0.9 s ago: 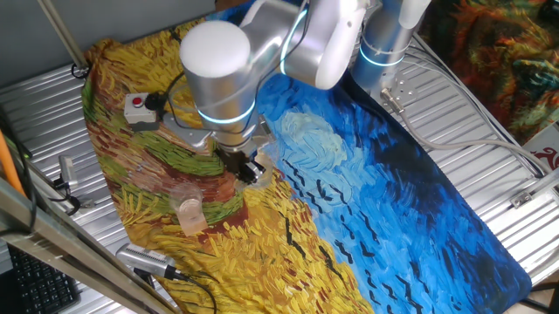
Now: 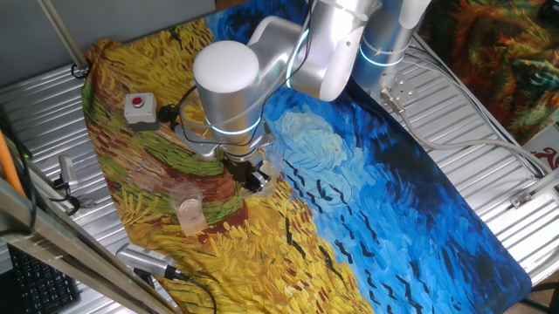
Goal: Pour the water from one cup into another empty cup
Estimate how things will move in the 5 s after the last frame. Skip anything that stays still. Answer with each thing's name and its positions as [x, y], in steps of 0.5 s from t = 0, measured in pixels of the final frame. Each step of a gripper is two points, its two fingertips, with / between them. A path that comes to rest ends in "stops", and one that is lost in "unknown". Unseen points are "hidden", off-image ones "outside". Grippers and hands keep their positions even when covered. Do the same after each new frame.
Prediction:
gripper: [251, 191]/[247, 187] [254, 192]/[249, 189] [254, 194]/[250, 191] [254, 195]/[250, 192] [254, 195]/[250, 192] [254, 195]/[250, 192] [253, 197]/[248, 194] [256, 202]/[245, 194] [259, 204]/[241, 191] [253, 207]/[235, 194] [252, 204]/[233, 191]

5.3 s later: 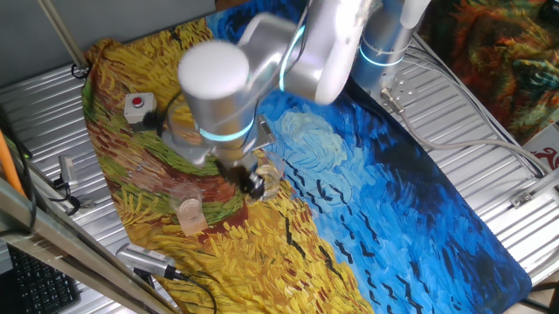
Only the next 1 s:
gripper: [255, 194]/[236, 180] [268, 173]/[251, 161] [264, 173]/[251, 163]

